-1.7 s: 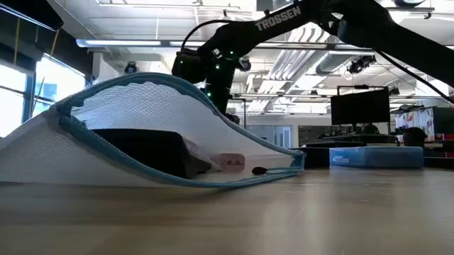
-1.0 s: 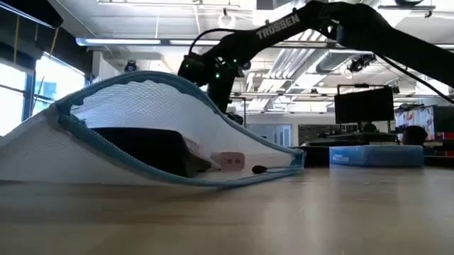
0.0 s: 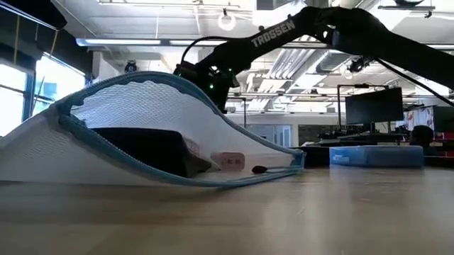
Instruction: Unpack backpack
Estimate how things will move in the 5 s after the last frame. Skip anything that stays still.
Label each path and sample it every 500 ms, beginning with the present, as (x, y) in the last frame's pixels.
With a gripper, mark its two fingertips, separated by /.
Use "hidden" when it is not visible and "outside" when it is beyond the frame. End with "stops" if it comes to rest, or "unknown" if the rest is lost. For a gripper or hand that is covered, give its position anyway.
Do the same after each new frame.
white mesh pouch with blue zipper: (145, 136) (145, 136) (145, 136) (145, 136) (145, 136) (145, 136) (127, 130) (115, 124) (114, 131) (117, 136) (121, 137)
white charger block: hidden hidden hidden hidden (217, 108) (213, 137) (158, 114) (87, 84) (65, 92) (78, 111) (85, 125)
left gripper: (65, 24)/(59, 30) (64, 24)/(58, 30) (64, 24)/(58, 30) (61, 26)/(55, 32) (48, 22)/(42, 28) (32, 4)/(27, 7) outside outside outside outside (14, 121)/(11, 108)
right gripper: (210, 157)/(204, 153) (207, 158)/(202, 154) (205, 159)/(200, 156) (205, 146)/(201, 143) (219, 115)/(212, 112) (244, 137)/(218, 128) (178, 120)/(175, 113) (89, 85)/(122, 90) (57, 91)/(99, 103) (66, 110)/(104, 120) (70, 115)/(107, 126)

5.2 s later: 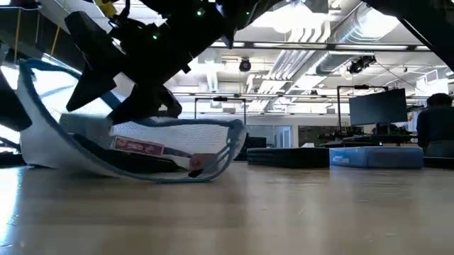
white mesh pouch with blue zipper: (123, 135) (118, 127) (112, 142) (112, 142) (112, 142) (103, 143) (123, 134) (135, 126) stops
white charger block: (85, 129) (99, 139) (100, 139) (100, 139) (100, 139) (89, 139) (89, 138) (100, 137) stops
left gripper: (28, 126)/(21, 113) (21, 123)/(14, 110) (14, 71)/(7, 72) (74, 76)/(67, 79) (84, 82)/(78, 86) (83, 82)/(77, 86) (127, 70)/(120, 74) (192, 51)/(186, 56) (203, 71)/(197, 76) (188, 77)/(183, 81) (181, 94)/(176, 95)
right gripper: (69, 109)/(108, 121) (57, 84)/(101, 102) (160, 85)/(179, 109) (288, 109)/(316, 145) (238, 140)/(268, 174) (219, 147)/(235, 178) (228, 122)/(230, 113) (228, 91)/(233, 86) stops

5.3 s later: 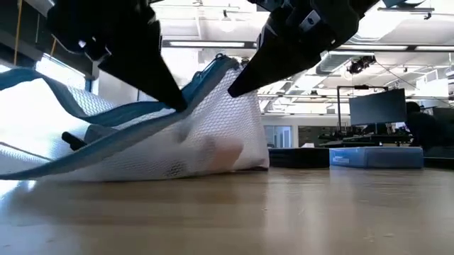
left gripper: (184, 108)/(179, 108) (151, 125)/(156, 118) (115, 138)/(127, 127) (115, 133)/(126, 127) (163, 104)/(189, 121) (177, 96)/(208, 113) (130, 124)/(143, 122) (133, 125)/(139, 121) (159, 107)/(158, 107) (178, 100)/(172, 104) (191, 94)/(186, 106)

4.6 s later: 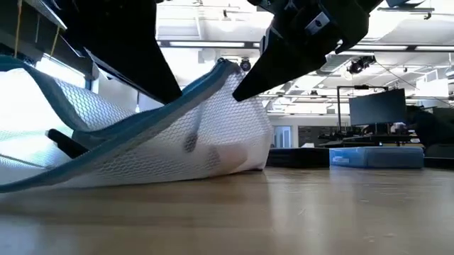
white mesh pouch with blue zipper: (135, 129) (135, 129) (133, 125) (136, 134) (143, 134) (148, 133) (158, 135) (161, 134) (162, 133) stops
left gripper: (179, 101)/(173, 106) (194, 92)/(189, 106) (211, 101)/(206, 106) (168, 129)/(163, 133) (96, 131)/(100, 128) (99, 137)/(106, 132) (130, 168)/(138, 163) (112, 145)/(122, 142) (147, 143)/(151, 142) (181, 141)/(180, 142) (183, 146)/(181, 146)
right gripper: (235, 98)/(240, 92) (235, 98)/(240, 92) (235, 98)/(240, 92) (234, 97)/(239, 91) (239, 90)/(244, 85) stops

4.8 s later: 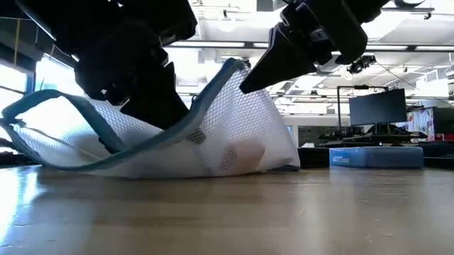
white mesh pouch with blue zipper: (165, 132) (166, 134) (167, 134) (166, 133) (163, 136) (163, 137) (164, 138) (161, 143) (155, 148) (158, 146) (161, 144)
left gripper: (202, 140)/(198, 142) (155, 156)/(156, 154) (83, 158)/(87, 153) (17, 145)/(23, 140) outside (51, 160)/(62, 150) (61, 182)/(73, 169) (63, 170)/(72, 164) (61, 151)/(72, 145) (74, 138)/(83, 132) (88, 124)/(95, 119)
right gripper: (242, 90)/(247, 85) (241, 91)/(246, 86) (243, 92)/(248, 87) (252, 100)/(257, 94) (265, 113)/(270, 106) (270, 118)/(275, 109) (273, 120)/(278, 110) (290, 107)/(288, 93) (307, 81)/(296, 62) (264, 108)/(261, 87) (220, 135)/(226, 112)

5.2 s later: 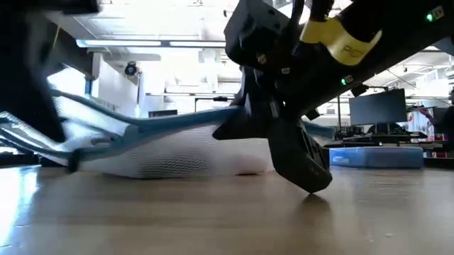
white mesh pouch with blue zipper: (162, 145) (181, 149) (195, 154) (198, 157) (201, 160) (207, 159) (218, 153) (230, 148) (326, 106) (330, 127) (330, 124)
left gripper: (60, 142)/(66, 138) outside outside outside outside (109, 120)/(127, 115) (116, 75)/(151, 67) (122, 31)/(175, 19) (148, 72)/(227, 62) (211, 188)/(245, 124) (270, 142)/(273, 127)
right gripper: (214, 136)/(221, 123) (268, 144)/(275, 125) (304, 174)/(308, 152) (330, 179)/(332, 156) (357, 183)/(356, 159) (373, 186)/(370, 161) outside outside outside outside outside

